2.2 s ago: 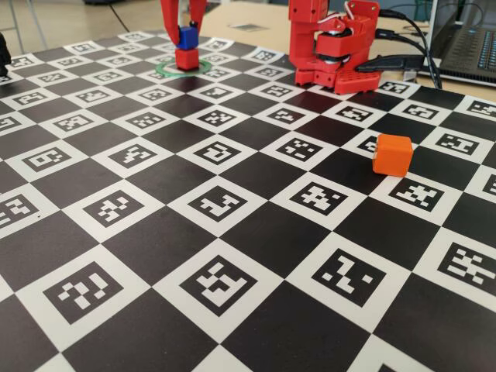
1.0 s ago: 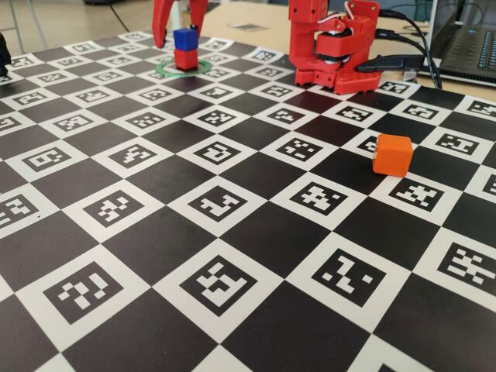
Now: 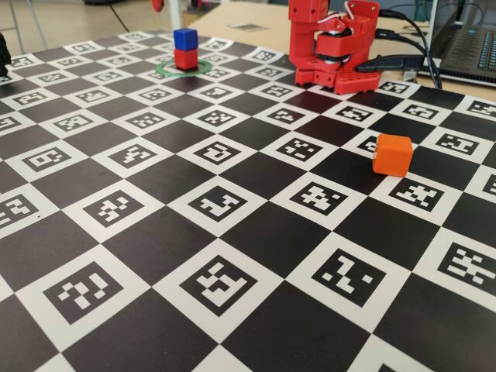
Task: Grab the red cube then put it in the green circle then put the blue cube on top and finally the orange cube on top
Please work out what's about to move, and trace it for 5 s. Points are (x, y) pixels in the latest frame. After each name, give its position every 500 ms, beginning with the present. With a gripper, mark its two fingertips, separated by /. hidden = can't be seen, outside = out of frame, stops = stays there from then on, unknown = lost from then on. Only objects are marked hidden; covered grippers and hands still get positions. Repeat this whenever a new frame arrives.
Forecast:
red robot gripper: (158, 12)/(195, 2) outside (133, 12)/(204, 8) (234, 28)/(304, 25) (343, 62)/(391, 51) (421, 89)/(448, 79) (386, 141)/(414, 118) (374, 161)/(403, 136) (370, 175)/(400, 147) (374, 182)/(402, 151) (385, 184)/(401, 152)

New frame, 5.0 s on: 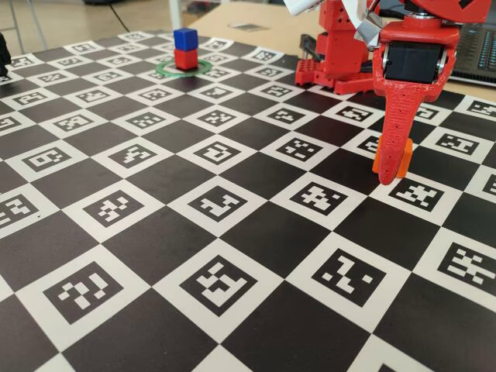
orange cube: (392, 156) (392, 156) (392, 156) (392, 157) (389, 155) (324, 104) (244, 42) (168, 4) hidden hidden hidden
red robot gripper: (385, 184)/(401, 152) (381, 191)/(398, 156) (374, 191)/(394, 156) (379, 188)/(396, 154) (381, 175)/(393, 152) (314, 121)/(332, 100) (232, 57)/(257, 35) (152, 13)/(181, 2) outside outside outside

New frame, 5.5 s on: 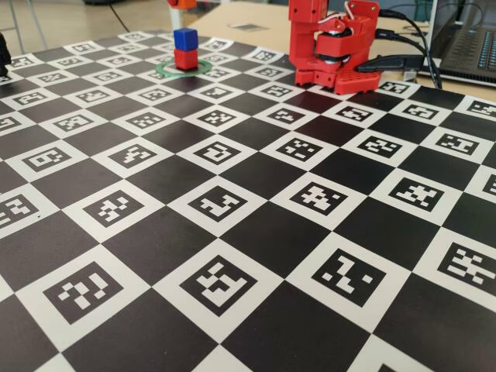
orange cube: (183, 1) (181, 4) (179, 7) (177, 8) (176, 10) (179, 13) (182, 15) (185, 17) stops
red robot gripper: (173, 5)/(191, 0) (171, 10)/(190, 3) (169, 14)/(188, 5) (167, 15)/(186, 5) (166, 18)/(185, 8) (169, 21)/(188, 11) (172, 23)/(191, 13) (175, 24)/(193, 14) stops

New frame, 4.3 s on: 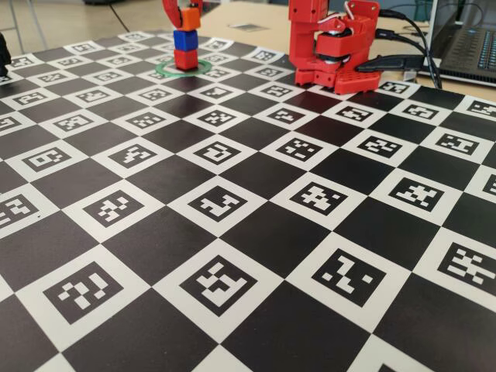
red robot gripper: (178, 27)/(196, 16) (174, 27)/(193, 17) (174, 27)/(193, 17) (167, 26)/(194, 15) (160, 25)/(195, 14) outside outside outside outside (269, 93)/(264, 95) (274, 106)/(268, 107)

